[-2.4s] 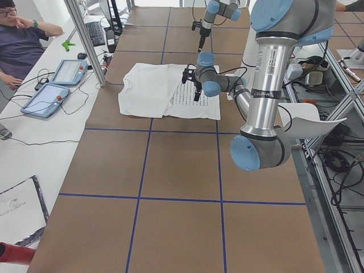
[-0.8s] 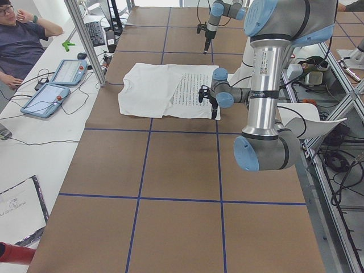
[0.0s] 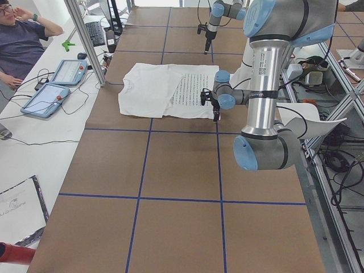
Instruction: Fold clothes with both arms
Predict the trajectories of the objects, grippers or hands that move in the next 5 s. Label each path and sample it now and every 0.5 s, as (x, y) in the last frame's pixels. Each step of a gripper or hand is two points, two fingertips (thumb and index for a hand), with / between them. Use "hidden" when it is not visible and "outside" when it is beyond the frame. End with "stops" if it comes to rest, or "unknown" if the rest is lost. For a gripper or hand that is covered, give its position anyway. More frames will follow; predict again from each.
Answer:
robot's left gripper: (214, 121)/(214, 111) (215, 121)/(215, 112) (217, 120)/(217, 114) (218, 116)/(218, 114) (218, 112)/(218, 112) (218, 105)/(218, 104) (218, 103)/(218, 102) (219, 102)/(219, 102) stops
robot's right gripper: (206, 55)/(207, 48) (206, 55)/(207, 48) (206, 55)/(207, 48) (206, 55)/(207, 48) (206, 55)/(208, 49) (209, 59)/(211, 53) (212, 66)/(213, 61) (214, 68)/(215, 63) stops

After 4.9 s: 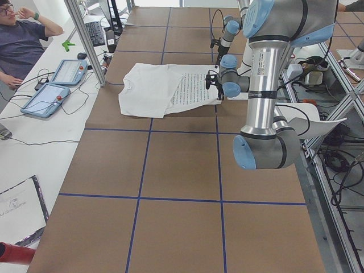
white T-shirt: (167, 89) (170, 88) (174, 87) (177, 85) (177, 86) (173, 87) (167, 89) (162, 90) stops
robot's left gripper: (219, 100)/(219, 99) (219, 100)/(219, 99) (220, 97)/(220, 97) (227, 85)/(227, 85) (216, 71)/(217, 71) (181, 73)/(181, 73) (161, 75)/(161, 74) (147, 90)/(147, 90) (142, 101)/(142, 101) (142, 108)/(142, 107) (143, 108)/(143, 107)
robot's right gripper: (216, 69)/(217, 65) (216, 67)/(216, 67) (217, 61)/(217, 61) (219, 44)/(219, 44) (211, 36)/(211, 36) (187, 36)/(187, 36) (173, 34)/(173, 33) (159, 44)/(160, 44) (154, 52)/(155, 52) (154, 55)/(154, 55) (154, 56)/(154, 56)

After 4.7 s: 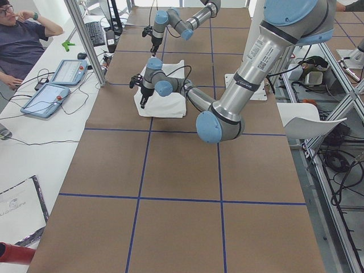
white T-shirt: (161, 91) (161, 91) (161, 91) (161, 91) (161, 91) (161, 91) (161, 91) (157, 94) (152, 98) (148, 102) (142, 105)
hand on the left: (22, 81)/(21, 85) (22, 81)/(21, 85) (22, 81)/(21, 85) (22, 80)/(21, 84) (32, 72)/(33, 76) (48, 59)/(50, 63) (64, 47)/(68, 50) (67, 46)/(71, 48) stops
hand on the right: (18, 18)/(13, 15) (18, 18)/(13, 15) (18, 18)/(13, 15) (20, 19)/(14, 16) (24, 22)/(19, 20) (29, 26)/(25, 26) (35, 30)/(31, 32) (38, 33)/(35, 36) (42, 37)/(39, 40) (46, 41)/(42, 44) (47, 42)/(43, 45)
robot's left gripper: (143, 108)/(143, 108) (144, 107)/(144, 107) (145, 109)/(149, 104) (156, 110)/(163, 100) (175, 111)/(181, 101) (178, 115)/(183, 105) (180, 113)/(182, 110) (180, 111)/(180, 111) (157, 123)/(157, 123) (124, 125)/(124, 125) (107, 117)/(107, 116)
robot's right gripper: (154, 56)/(154, 56) (154, 56)/(154, 56) (152, 57)/(154, 54) (149, 52)/(153, 46) stops

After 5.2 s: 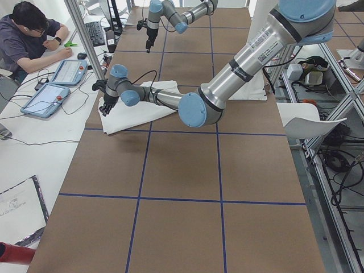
white T-shirt: (140, 106) (140, 106) (140, 106) (140, 106) (140, 106) (140, 106) (144, 102) (152, 93) (159, 85) stops
hand on the right: (47, 42)/(43, 44) (48, 40)/(44, 44) (54, 40)/(52, 44) (71, 39)/(75, 45) stops
robot's left gripper: (105, 116)/(107, 114) (104, 117)/(113, 109) (105, 117)/(115, 109) (106, 119)/(116, 110) (106, 119)/(116, 111) (106, 119)/(116, 110) (106, 120)/(116, 111) (107, 119)/(117, 110) (107, 118)/(118, 110) (110, 118)/(120, 109) (115, 119)/(125, 110)
robot's right gripper: (149, 53)/(152, 47) (140, 68)/(146, 62) (140, 80)/(145, 74) (142, 84)/(147, 80) (143, 86)/(147, 81) (144, 86)/(146, 83) (145, 84)/(145, 84) (157, 75)/(157, 75) (170, 64)/(170, 64) (173, 65)/(175, 62) (174, 70)/(177, 63)

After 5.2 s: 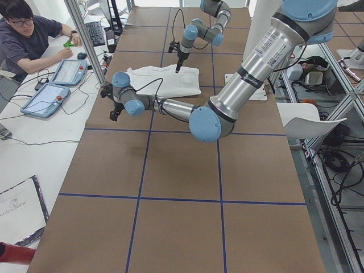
hand on the left: (68, 48)/(72, 50) (68, 48)/(71, 50) (68, 48)/(71, 50) (68, 48)/(71, 50) (68, 48)/(71, 49) (67, 48)/(71, 49) (67, 48)/(71, 49) (67, 47)/(71, 49) (68, 45)/(71, 47) (69, 35)/(73, 38) (70, 33)/(73, 36)
robot's left gripper: (116, 120)/(126, 110) (117, 122)/(126, 112) (117, 123)/(127, 113) (117, 123)/(127, 113) (117, 123)/(127, 113) (117, 122)/(127, 112) (117, 121)/(127, 111) (120, 117)/(129, 106) (135, 106)/(142, 94) (172, 98)/(176, 86) (188, 100)/(190, 88)
robot's right gripper: (177, 73)/(180, 65) (181, 78)/(182, 67) (182, 77)/(183, 66) (183, 76)/(183, 66) (184, 75)/(184, 65) (188, 66)/(187, 56) (191, 58)/(189, 48) (183, 57)/(182, 47) (181, 55)/(182, 49) stops

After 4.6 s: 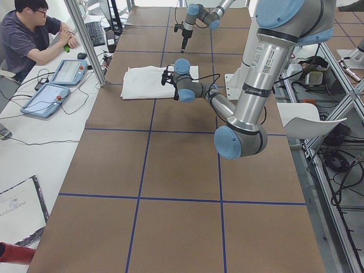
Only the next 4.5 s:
robot's left gripper: (177, 99)/(180, 86) (191, 100)/(192, 88) (197, 98)/(198, 89) (197, 96)/(198, 90) (198, 95)/(198, 90) (198, 94)/(198, 91) (198, 92)/(198, 92) stops
robot's right gripper: (183, 53)/(184, 48) (182, 53)/(184, 48) (182, 53)/(184, 48) (182, 53)/(184, 48) (183, 53)/(184, 48) (183, 53)/(184, 48) (182, 55)/(186, 49) (187, 63)/(195, 58) (187, 68)/(196, 65) (188, 71)/(197, 68)

